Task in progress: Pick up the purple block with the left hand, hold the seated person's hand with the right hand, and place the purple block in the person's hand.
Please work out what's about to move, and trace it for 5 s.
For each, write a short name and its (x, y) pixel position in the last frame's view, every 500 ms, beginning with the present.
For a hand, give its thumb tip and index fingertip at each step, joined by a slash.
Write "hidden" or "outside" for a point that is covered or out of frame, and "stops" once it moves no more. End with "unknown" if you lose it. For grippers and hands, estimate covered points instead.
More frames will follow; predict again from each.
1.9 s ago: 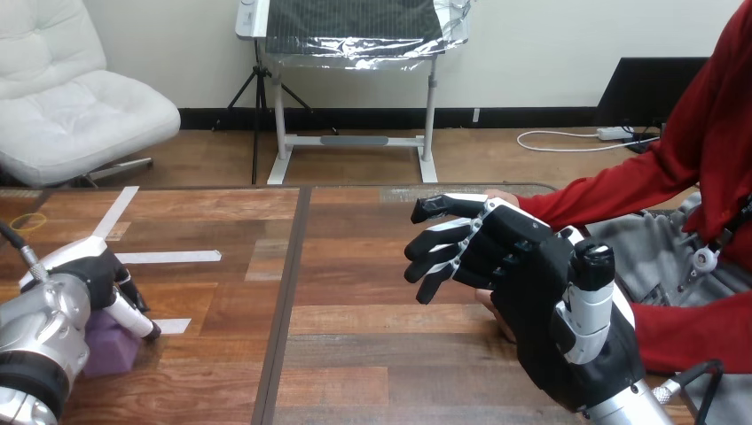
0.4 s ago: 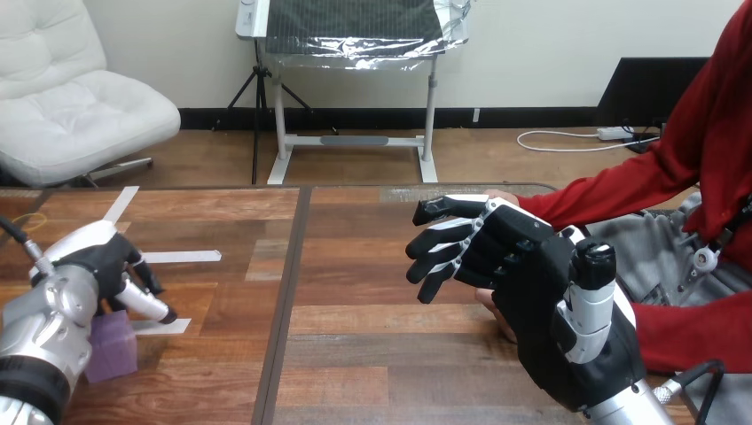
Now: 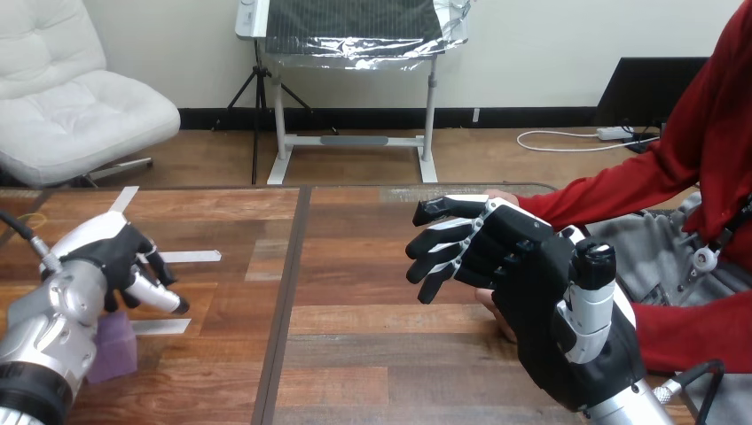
left robot hand: (184, 306)/(172, 282) (196, 296)/(183, 272) (211, 286)/(195, 261) (226, 265)/(201, 224) (224, 228)/(185, 188) (208, 216)/(165, 183) (188, 211)/(145, 186) (170, 211)/(126, 191) (154, 228)/(109, 209) (141, 245)/(92, 230) (133, 258)/(78, 244)

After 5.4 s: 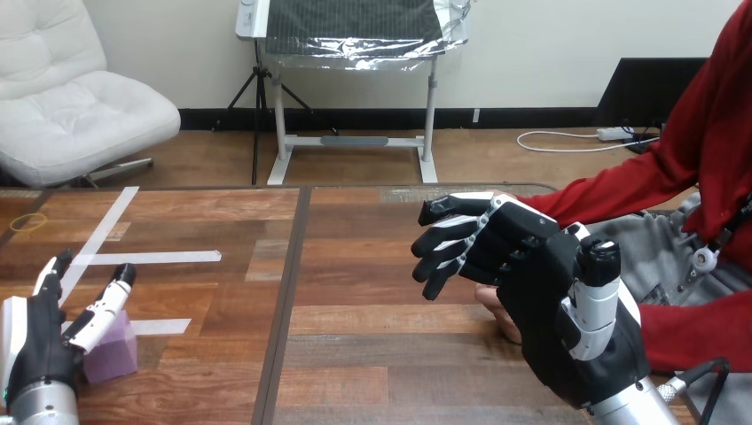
purple block: (110, 346) (110, 346) (110, 346) (110, 346) (110, 346) (111, 346) (112, 346) (112, 346) (113, 346) (117, 345) (127, 342)
left robot hand: (127, 268)/(67, 255) (125, 272)/(63, 256) (123, 282)/(56, 264) (125, 288)/(54, 269) (131, 289)/(56, 271) (136, 288)/(61, 272) (135, 279)/(65, 267) (137, 270)/(69, 262) (143, 266)/(79, 259) (147, 263)/(86, 257) (155, 261)/(98, 257)

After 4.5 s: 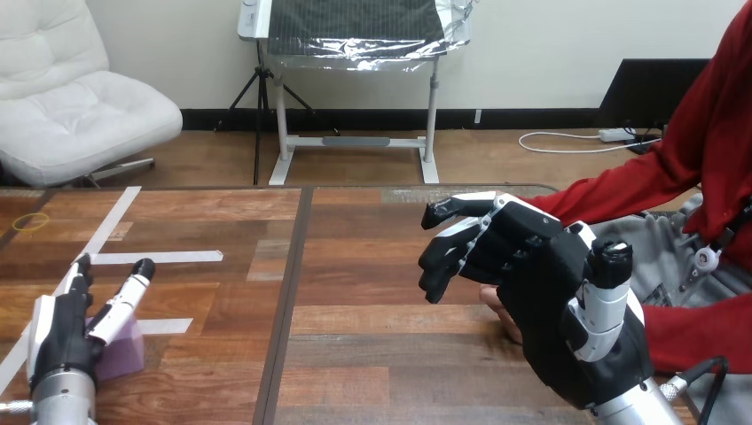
purple block: (117, 345) (127, 342) (136, 340) (152, 336) (170, 332) (188, 329) (196, 328) (204, 327) (210, 326) stops
left robot hand: (147, 263)/(86, 257) (155, 261)/(98, 257) (164, 259)/(110, 257) (181, 257)/(131, 253) (201, 255)/(153, 249) (220, 255)/(171, 248) (230, 255)/(182, 245) (238, 254)/(189, 244) (245, 255)/(198, 245) (253, 261)/(207, 245) (255, 284)/(207, 249)

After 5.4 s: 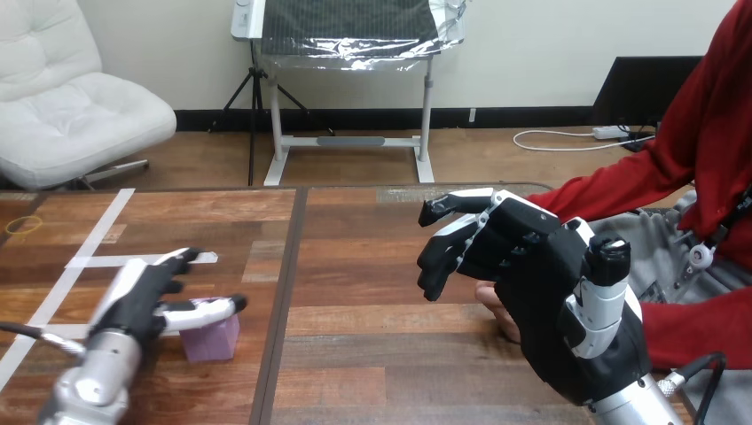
purple block: (210, 329) (171, 331) (145, 332) (137, 333) stops
left robot hand: (243, 302)/(195, 252) (210, 317)/(160, 257) (183, 328)/(138, 257) (176, 347)/(144, 268) (183, 348)/(157, 275) (183, 345)/(167, 272) (175, 346)/(165, 282) (170, 348)/(160, 284) (166, 351)/(158, 289) (166, 356)/(158, 295) (163, 356)/(155, 299)

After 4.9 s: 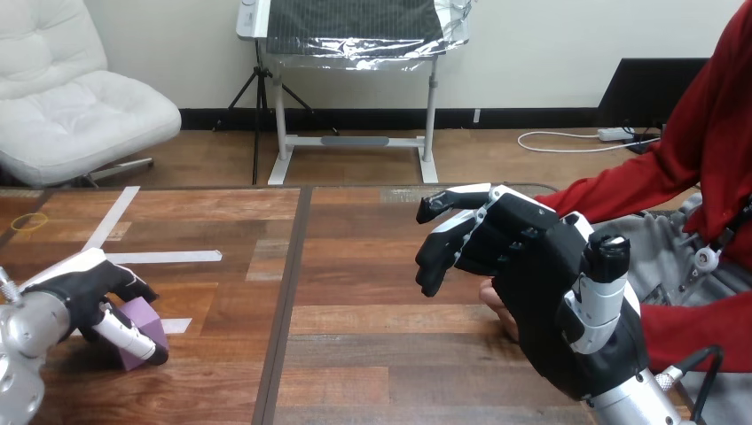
purple block: (136, 333) (135, 334) (134, 336) (133, 342) (130, 347) (132, 346) (136, 341) (141, 336) (148, 335) (161, 328) (172, 321)
left robot hand: (163, 357)/(155, 298) (163, 354)/(155, 300) (163, 351)/(155, 302) (166, 343)/(154, 306) (167, 346)/(151, 308) (169, 345)/(152, 306) (171, 340)/(154, 300) (174, 336)/(156, 295) (180, 335)/(162, 293) (191, 328)/(174, 286) (201, 321)/(184, 279)

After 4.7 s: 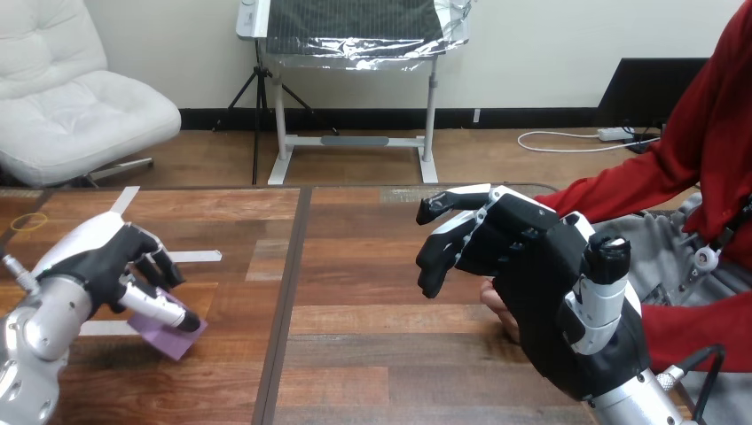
purple block: (167, 324) (175, 318) (184, 322) (194, 327) (201, 330) stops
left robot hand: (196, 324)/(180, 283) (204, 318)/(187, 277) (210, 322)/(197, 272) (215, 327)/(208, 267) (220, 331)/(216, 263) (219, 334)/(213, 264) (218, 337)/(210, 265) (218, 340)/(208, 266) (218, 342)/(208, 271) (219, 344)/(208, 276) (219, 353)/(212, 285)

